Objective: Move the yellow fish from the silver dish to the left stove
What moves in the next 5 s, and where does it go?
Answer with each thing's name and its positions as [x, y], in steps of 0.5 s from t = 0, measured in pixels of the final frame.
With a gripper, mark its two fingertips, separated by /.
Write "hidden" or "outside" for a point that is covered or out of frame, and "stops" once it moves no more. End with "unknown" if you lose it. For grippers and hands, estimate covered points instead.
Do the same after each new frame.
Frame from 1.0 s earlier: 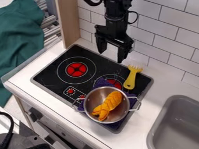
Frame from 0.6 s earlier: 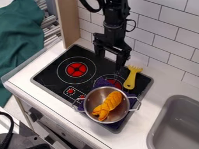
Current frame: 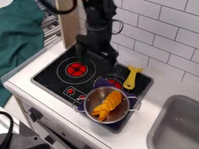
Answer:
yellow-orange plush fish: [109, 105] [109, 105] [109, 105] [109, 105] [108, 98] [107, 89] [106, 81] [102, 67] [96, 59] [89, 54] [83, 54]
black robot gripper: [81, 63]/[106, 75] [80, 80]/[103, 92] [86, 100]/[110, 110] [93, 109]/[116, 120] [96, 101]/[116, 111] [99, 90]/[114, 98] [101, 80]/[113, 86] [99, 65]/[108, 69] [93, 57]/[102, 61] [87, 52]/[95, 56] [79, 53]/[90, 58]

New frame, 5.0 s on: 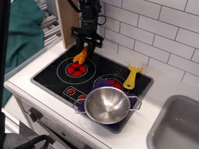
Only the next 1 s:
black robot gripper: [79, 53]/[90, 58] [75, 46]/[92, 52] [78, 54]/[98, 63]

